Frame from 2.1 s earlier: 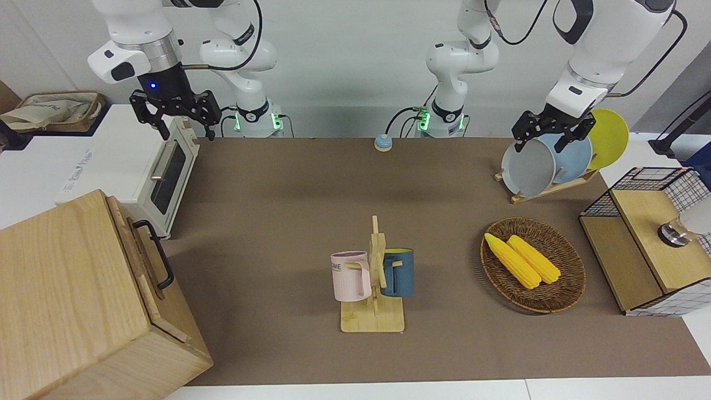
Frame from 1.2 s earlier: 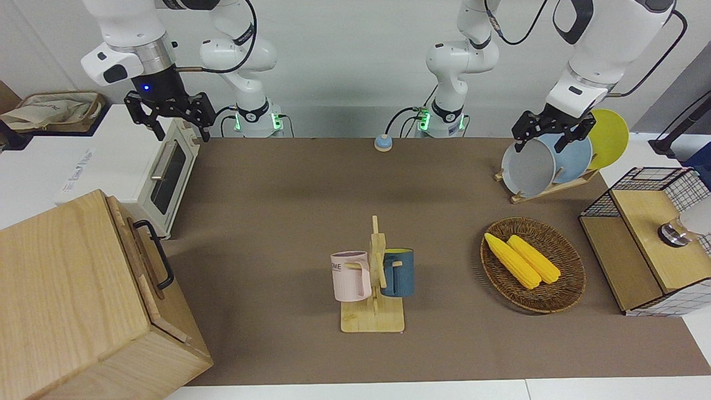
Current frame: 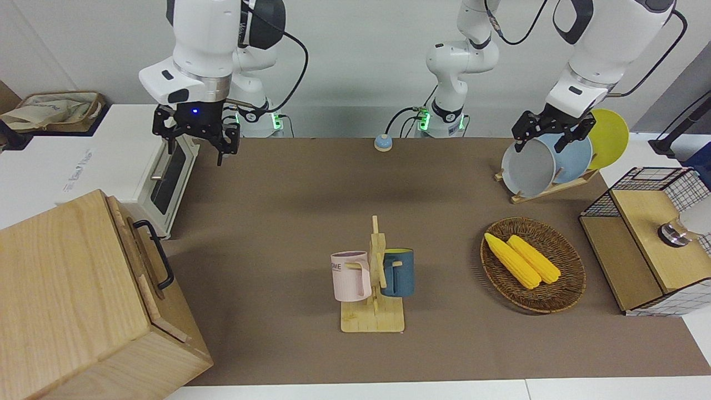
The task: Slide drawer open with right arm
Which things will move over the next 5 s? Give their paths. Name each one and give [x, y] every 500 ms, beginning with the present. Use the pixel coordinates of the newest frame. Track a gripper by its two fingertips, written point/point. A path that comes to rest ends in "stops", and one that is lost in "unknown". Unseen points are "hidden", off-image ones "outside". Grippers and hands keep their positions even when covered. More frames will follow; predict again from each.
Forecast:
wooden drawer with black handle: [86, 300] [86, 300] [86, 300] [86, 300] [86, 300] [86, 300] [86, 300] [86, 300] [87, 299] [107, 289] [149, 267]
small green packet: hidden hidden hidden hidden hidden hidden hidden hidden hidden [136, 260] [180, 239]
robot's right gripper: [173, 152]/[218, 162] [185, 155]/[228, 171] [187, 169]/[224, 189] [182, 192]/[210, 213] [170, 221]/[192, 241] [164, 235]/[182, 256] [147, 246]/[166, 266] [147, 257]/[155, 266] [152, 257]/[156, 261] [181, 243]/[184, 247] [219, 225]/[221, 229]

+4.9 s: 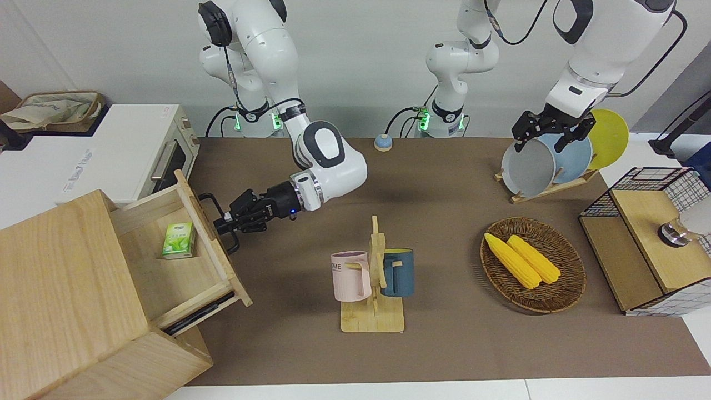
wooden drawer with black handle: [148, 268] [163, 260] [197, 243] stops
small green packet: [179, 240] [195, 232] [231, 216] stops
robot's right gripper: [215, 227]/[217, 231] [250, 210]/[251, 214] [270, 201]/[271, 205] [272, 200]/[275, 207] [280, 192]/[287, 212] [284, 189]/[292, 210] [296, 180]/[310, 200] [286, 161]/[312, 180] [254, 146]/[291, 160] [211, 137]/[254, 143] [186, 143]/[226, 147]

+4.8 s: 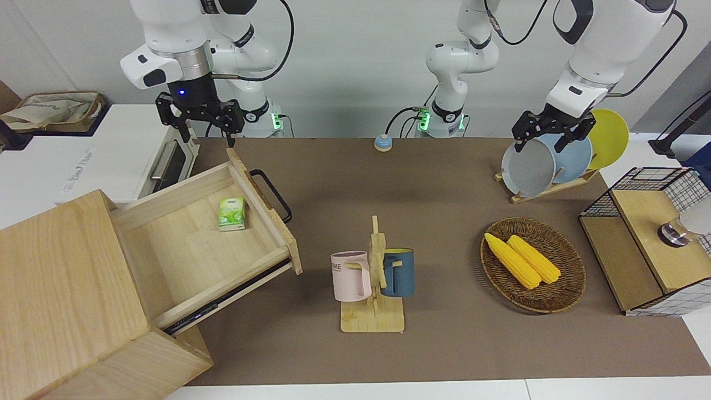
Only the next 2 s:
robot's right gripper: [191, 140]/[232, 145] [179, 150]/[219, 153] [176, 158]/[216, 158] [168, 161]/[208, 162] [169, 164]/[210, 162]

